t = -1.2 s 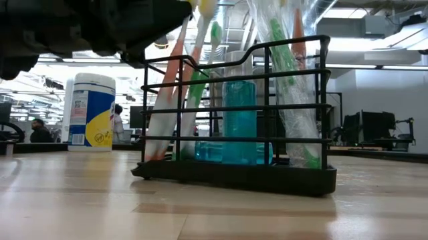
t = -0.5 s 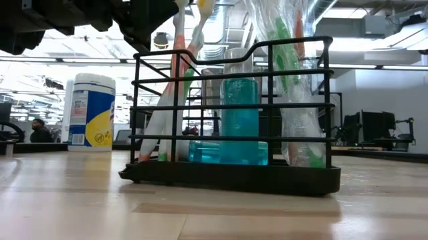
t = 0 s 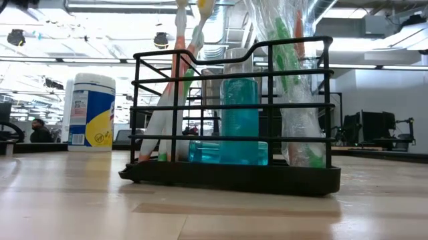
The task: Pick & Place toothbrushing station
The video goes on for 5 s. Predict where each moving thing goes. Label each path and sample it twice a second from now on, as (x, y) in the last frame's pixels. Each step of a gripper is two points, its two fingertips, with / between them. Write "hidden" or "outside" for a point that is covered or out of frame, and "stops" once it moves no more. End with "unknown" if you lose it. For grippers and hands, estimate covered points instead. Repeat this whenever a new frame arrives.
robot's left gripper: outside outside outside outside (104, 26)/(96, 8) (96, 46)/(81, 26) (97, 61)/(82, 45) (97, 74)/(82, 61) (97, 29)/(82, 7) stops
robot's right gripper: outside outside outside outside (353, 17)/(344, 34) (339, 81)/(335, 92) stops

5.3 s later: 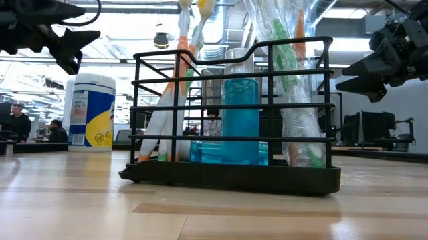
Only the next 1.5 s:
robot's left gripper: (100, 34)/(85, 13) (101, 46)/(87, 28) (102, 54)/(88, 36) (102, 54)/(89, 37)

